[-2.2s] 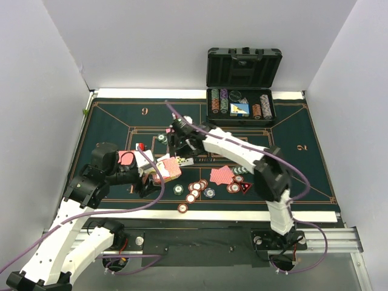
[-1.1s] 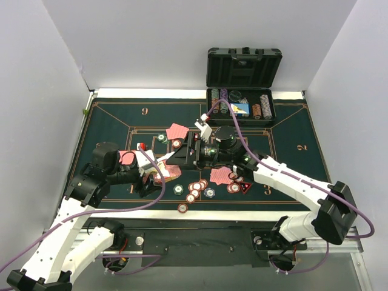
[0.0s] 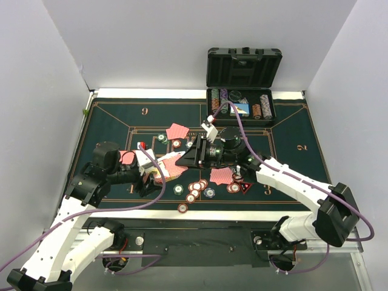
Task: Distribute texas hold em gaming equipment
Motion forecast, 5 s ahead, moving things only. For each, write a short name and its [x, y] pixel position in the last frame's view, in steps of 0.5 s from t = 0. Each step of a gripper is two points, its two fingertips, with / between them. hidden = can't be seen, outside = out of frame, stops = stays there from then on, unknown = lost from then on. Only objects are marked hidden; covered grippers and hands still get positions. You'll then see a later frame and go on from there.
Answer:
red-backed playing card: [175, 165] [178, 164] [195, 152] [191, 162] [187, 158] [191, 163] stops
right gripper: [175, 164]/[176, 162] [182, 160]/[184, 159] [199, 149]/[201, 148] [196, 157]/[198, 155] [192, 156]/[194, 154] [190, 159]/[199, 159] [193, 151]/[199, 151] [185, 147]/[190, 141] [172, 159]/[177, 153] [170, 162]/[174, 156] [166, 163]/[170, 158]

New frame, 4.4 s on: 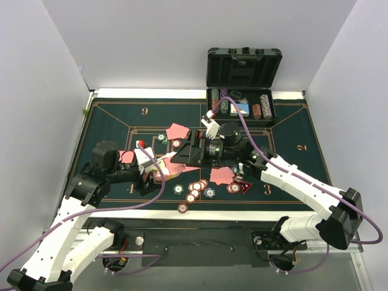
red-backed playing card: [174, 164] [174, 163] [173, 162] [173, 162] [174, 162] [175, 161] [175, 161] [176, 161] [185, 157] [193, 152] [199, 144]
right gripper: [170, 161]/[175, 155] [167, 163]/[171, 158] [166, 164]/[169, 161] [166, 164]/[168, 161] [166, 161]/[168, 159] [168, 163]/[170, 161] [170, 165]/[172, 162] [172, 166]/[174, 164] [183, 162]/[184, 161] [193, 156]/[194, 155] [203, 145]/[204, 144]

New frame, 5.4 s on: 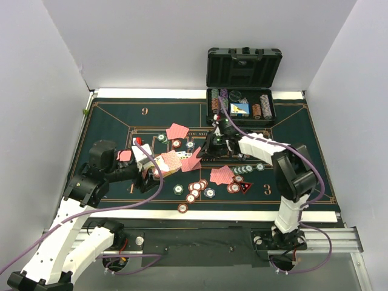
playing card box: [164, 167] [163, 167] [163, 167] [163, 167] [157, 167] [148, 163] [135, 160] [133, 173] [133, 187] [131, 194] [130, 197]
red-backed playing card: [171, 161] [170, 160] [170, 160] [170, 160] [164, 162] [155, 158] [141, 155] [142, 169] [154, 188] [166, 202] [167, 202]
red-backed playing card: [125, 158] [125, 158] [125, 158] [125, 158] [125, 158] hidden hidden [125, 158] [123, 161] [120, 166] [120, 167]
left gripper: [155, 161]/[158, 181] [155, 161]/[158, 181] [155, 161]/[158, 181] [154, 161]/[157, 181] [150, 162]/[154, 182] [143, 160]/[149, 178] [130, 158]/[135, 174] [126, 169]/[130, 186] [126, 181]/[128, 198] [124, 182]/[123, 198] [116, 167]/[115, 181]
right gripper: [197, 157]/[199, 155] [197, 159]/[200, 158] [196, 160]/[202, 159] [199, 159]/[205, 159] [201, 151]/[207, 151] [205, 155]/[211, 155] [205, 157]/[211, 158] [204, 159]/[211, 160] [199, 162]/[208, 163] [192, 164]/[204, 164] [191, 164]/[204, 164]

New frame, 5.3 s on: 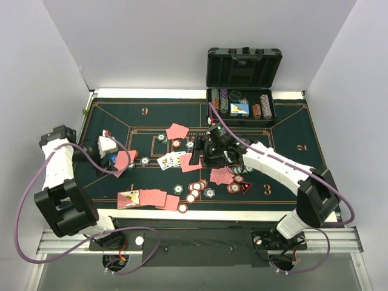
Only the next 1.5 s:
left gripper: [110, 157]/[110, 170] [103, 144]/[105, 160] [100, 148]/[104, 166] [117, 151]/[119, 170]
right gripper: [190, 164]/[205, 164] [203, 159]/[221, 159] [220, 162]/[237, 164] [231, 167]/[245, 169]

